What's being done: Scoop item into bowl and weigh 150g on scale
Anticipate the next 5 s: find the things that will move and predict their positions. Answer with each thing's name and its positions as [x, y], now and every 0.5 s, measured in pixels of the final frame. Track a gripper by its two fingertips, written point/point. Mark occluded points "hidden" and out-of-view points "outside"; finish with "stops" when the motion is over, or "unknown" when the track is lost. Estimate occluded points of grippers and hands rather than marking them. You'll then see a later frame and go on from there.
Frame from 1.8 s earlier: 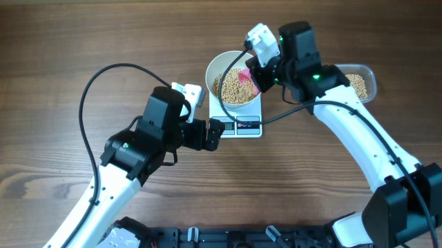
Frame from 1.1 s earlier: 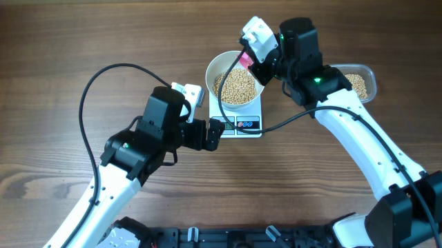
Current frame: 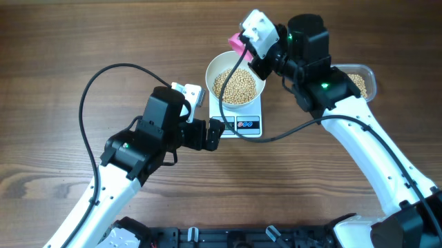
pink measuring scoop: [242, 45] [300, 37] [340, 73] [355, 76] [358, 79] [353, 83] [346, 84] stops
robot's right gripper: [243, 38]/[243, 38] [315, 20]/[315, 20] [348, 54]/[348, 54] [358, 56]/[358, 56] [360, 59]/[360, 59] [352, 64]/[353, 64] [341, 63]/[341, 63] [335, 66]/[335, 66] [340, 67]/[340, 67] [352, 70]/[352, 70] [354, 70]/[355, 70]

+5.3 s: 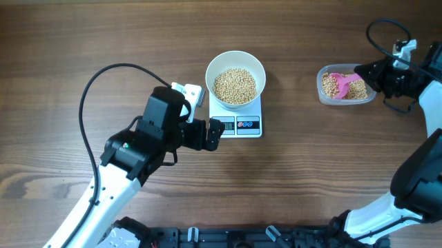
pink measuring scoop: [345, 83] [350, 84] [359, 84] [364, 82] [360, 78] [345, 72] [320, 57] [300, 52] [283, 57] [267, 61] [253, 64]
robot's right gripper: [356, 70]/[356, 70] [361, 70]/[361, 70] [376, 71]/[376, 72] [386, 71]/[386, 71] [384, 68]/[384, 68] [375, 63]/[375, 63] [345, 43]/[345, 43] [302, 26]/[302, 26] [267, 27]/[267, 28] [258, 25]/[258, 25] [244, 33]/[244, 32]

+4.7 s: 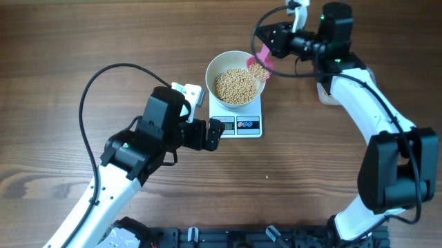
pink measuring scoop: [260, 63] [248, 64] [247, 70] [251, 68] stops
robot's right gripper: [255, 31]/[255, 31] [240, 33]/[240, 33] [228, 35]/[229, 34] [254, 13]/[277, 10] [291, 19]/[326, 18] [284, 25]/[316, 26] [271, 38]/[298, 42] [266, 44]/[284, 48] [264, 38]/[278, 42] [266, 38]/[276, 42] [265, 40]/[272, 43]

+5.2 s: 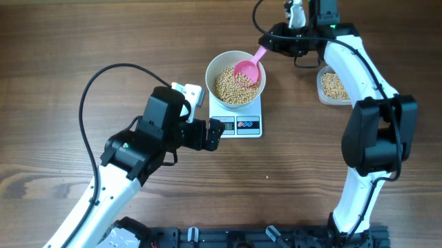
pink measuring scoop: [250, 68] [250, 68] [251, 64] [248, 58] [247, 52] [246, 47] [234, 54] stops
robot's right gripper: [261, 41]/[267, 44] [264, 42]/[265, 43] [262, 38]/[262, 38] [257, 34]/[257, 34] [261, 19]/[261, 19] [259, 18]/[259, 18] [233, 35]/[233, 35] [227, 41]/[227, 41] stops

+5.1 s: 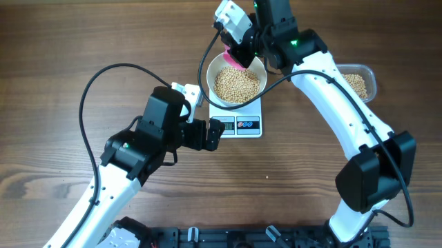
pink measuring scoop: [235, 56] [287, 35] [334, 30] [354, 41] [362, 47] [366, 51] [371, 54] [363, 64] [352, 75] [347, 77] [340, 81]
robot's right gripper: [224, 38]/[224, 38] outside [358, 5]/[358, 5] [383, 13]/[384, 13] [383, 20]/[383, 20] [389, 14]/[389, 14] [385, 26]/[385, 26] [357, 41]/[357, 41] [356, 51]/[356, 51] [354, 50]/[355, 50] [342, 55]/[342, 55]

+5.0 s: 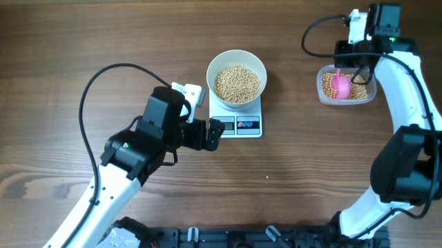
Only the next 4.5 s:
pink measuring scoop: [340, 81] [337, 81] [341, 79] [345, 76] [344, 75] [340, 73] [336, 71] [328, 55] [305, 34] [255, 41]
robot's right gripper: [342, 55]/[342, 55] [341, 52]/[341, 52] [351, 55]/[352, 55] [356, 50]/[356, 50] [355, 49]/[356, 49] [350, 48]/[350, 48] [353, 45]/[353, 45] [354, 37]/[354, 37] [330, 8]/[330, 8] [269, 16]/[269, 16]

